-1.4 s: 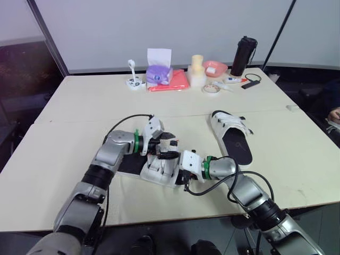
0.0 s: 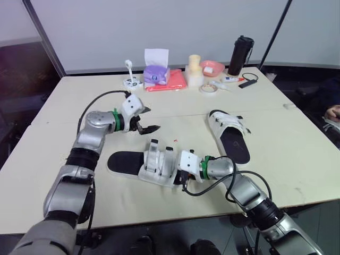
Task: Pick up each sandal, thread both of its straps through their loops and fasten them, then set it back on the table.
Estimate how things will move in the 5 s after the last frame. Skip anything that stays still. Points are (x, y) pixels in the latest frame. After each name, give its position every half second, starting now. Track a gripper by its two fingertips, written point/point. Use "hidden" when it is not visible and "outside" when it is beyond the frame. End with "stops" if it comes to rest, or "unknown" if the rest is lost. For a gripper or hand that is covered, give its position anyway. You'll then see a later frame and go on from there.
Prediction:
white sandal with black insole: (150, 166) (150, 166) (153, 166) (154, 165) (154, 165) (161, 153) (162, 133) (158, 130) (157, 134) (154, 135) (151, 135)
left gripper: (151, 109)/(160, 127) (141, 142)/(149, 148) (146, 151)/(152, 150) (153, 158)/(160, 155) (163, 162)/(170, 161) (176, 151)/(182, 148) (176, 123)/(180, 119) (169, 113)/(172, 109) (165, 113)/(167, 103) (160, 113)/(161, 100) (157, 115)/(162, 105)
right gripper: (166, 176)/(166, 180) (169, 176)/(169, 180) (188, 169)/(188, 171) (198, 165)/(198, 167) (199, 164)/(200, 166) (200, 164)/(200, 165) (199, 166)/(199, 167) (198, 167)/(199, 169) (199, 169)/(199, 171) (197, 172)/(197, 173) (195, 171)/(195, 173)

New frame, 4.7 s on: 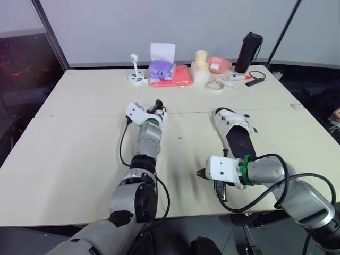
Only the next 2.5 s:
left gripper: (157, 113)/(158, 100) (157, 116)/(165, 108) (158, 120)/(172, 118) (160, 128)/(178, 133) (153, 133)/(163, 146) (136, 134)/(141, 154)
right gripper: (195, 173)/(196, 174) (194, 171)/(195, 172) (193, 168)/(193, 170) (193, 165)/(193, 167) (197, 159)/(197, 161) (217, 140)/(217, 141)

